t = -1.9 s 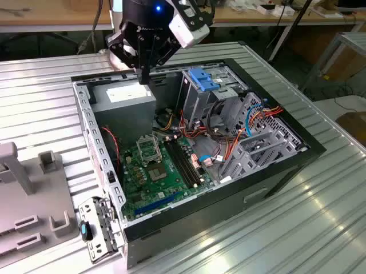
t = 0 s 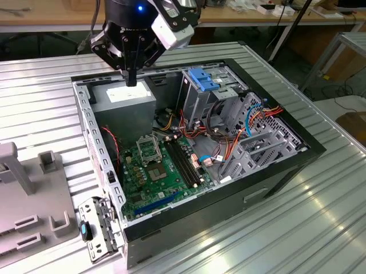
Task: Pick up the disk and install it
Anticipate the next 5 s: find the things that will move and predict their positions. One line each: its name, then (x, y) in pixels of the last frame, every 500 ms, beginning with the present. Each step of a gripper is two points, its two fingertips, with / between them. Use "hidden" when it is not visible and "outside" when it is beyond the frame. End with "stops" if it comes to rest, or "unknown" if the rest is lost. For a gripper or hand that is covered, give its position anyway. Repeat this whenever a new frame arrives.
gripper: (133, 84)/(133, 84) (131, 85)/(130, 85) (129, 85)/(128, 85) (127, 85)/(127, 85) (126, 85)/(126, 85) (125, 86)/(124, 86) (123, 86)/(123, 86) (122, 86)/(121, 86) (120, 86)/(120, 86) (118, 87)/(118, 87) (117, 87)/(116, 87)

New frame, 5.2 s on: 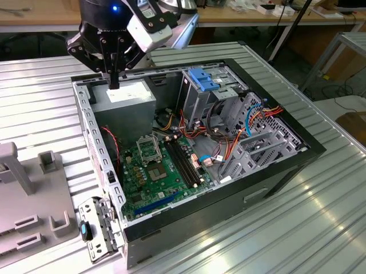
gripper: (116, 87)/(116, 87) (114, 87)/(114, 87) (112, 88)/(111, 88) (110, 88)/(110, 88) (108, 88)/(108, 88) (107, 89)/(106, 89) (104, 89)/(104, 89) (103, 89)/(102, 89) (100, 90)/(100, 90) (98, 90)/(98, 90) (96, 90)/(96, 90)

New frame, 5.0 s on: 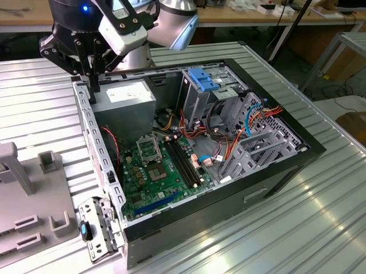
gripper: (96, 90)/(96, 90) (94, 91)/(93, 91) (91, 91)/(91, 91) (89, 91)/(89, 91) (87, 92)/(86, 92) (84, 92)/(83, 92) (82, 93)/(81, 93) (79, 93)/(79, 93) (76, 94)/(75, 94) (73, 94)/(73, 94) (71, 94)/(70, 94)

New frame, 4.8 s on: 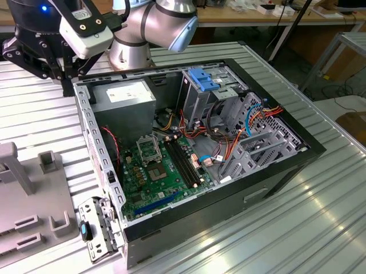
gripper: (72, 94)/(72, 94) (69, 95)/(69, 95) (66, 95)/(66, 95) (63, 96)/(63, 96) (59, 96)/(59, 96) (56, 97)/(56, 97) (53, 97)/(52, 97) (50, 98)/(49, 98) (45, 99)/(45, 99) (42, 99)/(41, 99) (39, 100)/(38, 100)

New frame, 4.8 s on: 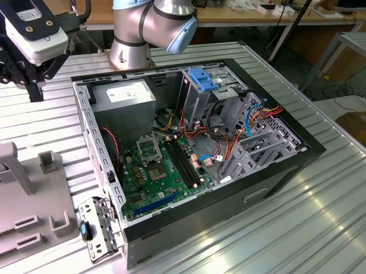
gripper: (40, 99)/(39, 100) (36, 100)/(36, 100) (32, 101)/(32, 101) (28, 101)/(27, 102) (22, 102)/(21, 103) (17, 103)/(17, 103) (10, 104)/(9, 105) (4, 106)/(3, 106) outside outside outside

